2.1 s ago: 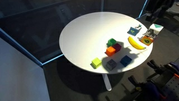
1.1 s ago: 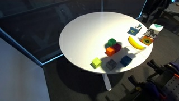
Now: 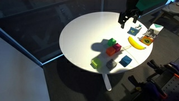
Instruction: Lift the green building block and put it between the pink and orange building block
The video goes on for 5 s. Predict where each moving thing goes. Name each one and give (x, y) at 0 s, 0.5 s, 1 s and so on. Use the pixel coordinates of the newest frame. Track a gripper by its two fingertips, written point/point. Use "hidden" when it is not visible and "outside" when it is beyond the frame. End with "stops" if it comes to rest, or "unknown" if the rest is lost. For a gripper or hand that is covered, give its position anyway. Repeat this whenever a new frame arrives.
gripper: (134, 23)/(123, 28) (132, 27)/(121, 32) (127, 29)/(117, 34) (124, 28)/(115, 33) (123, 29)/(114, 33) (119, 31)/(110, 35) (116, 34)/(108, 38) (115, 36)/(107, 40) (115, 38)/(107, 41) (114, 39)/(108, 42) (114, 40)/(110, 42)

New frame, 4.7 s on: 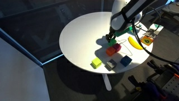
green building block: (112, 42) (112, 40) (112, 38) (113, 38) (113, 39) (114, 40) (114, 41) (114, 42) (114, 43) (114, 45) (115, 44)
gripper: (113, 40)/(109, 42) (115, 39)/(110, 41) (114, 35)/(109, 38) (113, 33)/(108, 35) (114, 34)/(109, 36) (116, 37)/(111, 40) (115, 38)/(110, 41) (115, 39)/(110, 42) (115, 40)/(110, 43) (116, 41)/(111, 44) (117, 40)/(110, 45)

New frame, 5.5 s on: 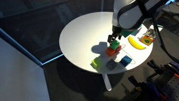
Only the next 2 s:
gripper: (119, 39)/(111, 45) (120, 35)/(112, 40) (124, 32)/(116, 38) (134, 28)/(125, 35) (141, 24)/(131, 30)

